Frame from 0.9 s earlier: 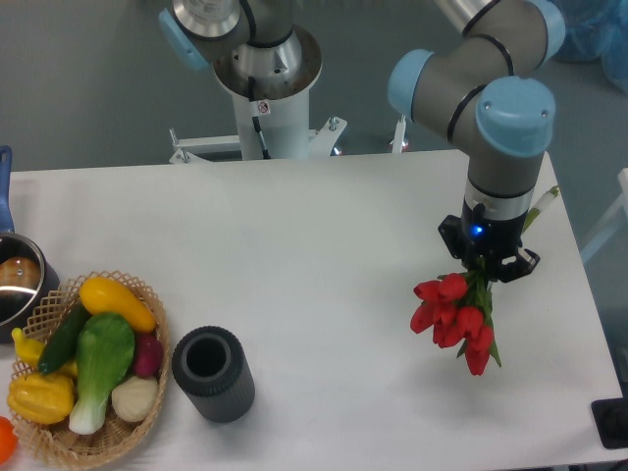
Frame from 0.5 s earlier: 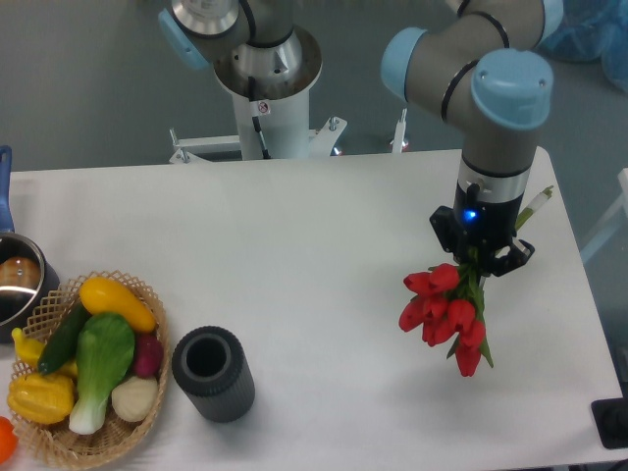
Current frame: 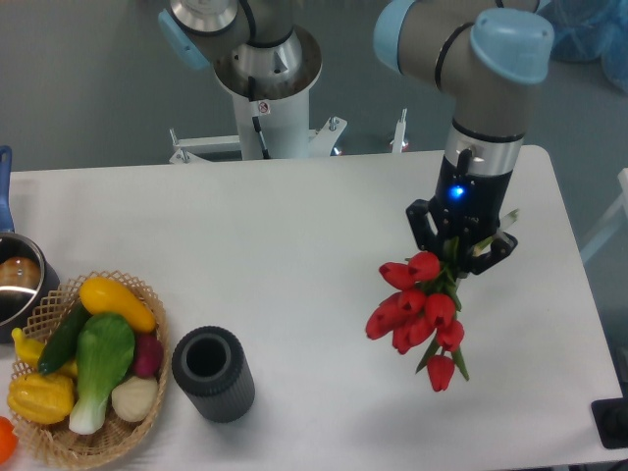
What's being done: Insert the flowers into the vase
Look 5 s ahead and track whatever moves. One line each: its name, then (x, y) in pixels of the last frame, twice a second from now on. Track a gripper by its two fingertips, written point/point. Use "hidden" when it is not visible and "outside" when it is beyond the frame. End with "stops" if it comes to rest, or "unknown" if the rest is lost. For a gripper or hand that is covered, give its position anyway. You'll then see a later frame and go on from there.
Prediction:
bouquet of red tulips: (428, 304) (376, 306) (324, 307) (281, 274) (242, 265) (220, 270) (202, 284) (186, 308) (182, 328) (187, 345) (195, 358)
gripper: (445, 283)/(445, 283) (397, 306)/(397, 306) (335, 308)/(335, 308) (285, 277)/(285, 277) (249, 277)/(249, 277) (223, 277)/(223, 277) (203, 294)/(203, 294) (186, 315)/(186, 315) (184, 330)/(184, 330) (191, 341)/(191, 341) (204, 358)/(202, 355)

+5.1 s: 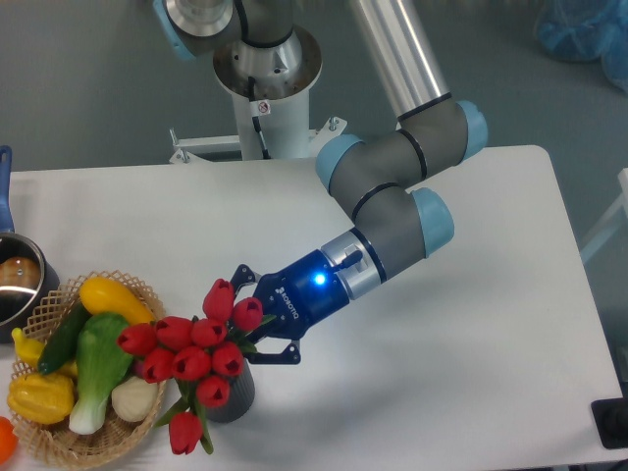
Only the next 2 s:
bouquet of red tulips: (196, 359) (209, 351) (196, 362) (195, 361) (199, 349)
gripper: (205, 357)/(203, 354) (228, 366)/(213, 341) (260, 368)/(221, 310) (298, 359)/(254, 303) (411, 343)/(356, 306)

